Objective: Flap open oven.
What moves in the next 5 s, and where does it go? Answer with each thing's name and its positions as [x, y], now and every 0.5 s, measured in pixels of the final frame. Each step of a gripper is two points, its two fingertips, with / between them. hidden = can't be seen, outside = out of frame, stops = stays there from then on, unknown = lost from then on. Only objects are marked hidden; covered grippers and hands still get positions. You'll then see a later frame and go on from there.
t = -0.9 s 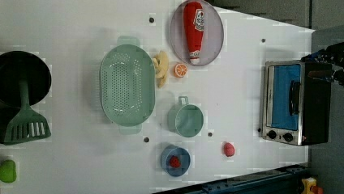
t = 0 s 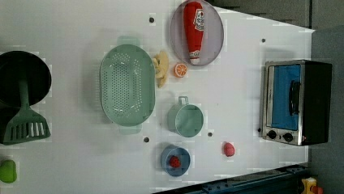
blue toaster oven door: [285, 98] [285, 98] [285, 98] [285, 98] [285, 98] [285, 98] [285, 98] [284, 98] [283, 97] [276, 97] [263, 96]
robot gripper: outside outside [325, 109]/[326, 106] [312, 111]/[313, 108] [310, 107]/[311, 104] [304, 103]/[305, 101] [296, 102]/[297, 100] [293, 101]/[294, 99] [289, 100]/[289, 97] [273, 97]/[273, 95] [246, 97]/[246, 95]

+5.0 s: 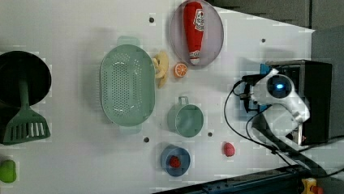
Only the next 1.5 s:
robot gripper: [243, 97]/[244, 95] [237, 99]/[238, 97] [236, 98]/[237, 96] [247, 83]/[248, 80]

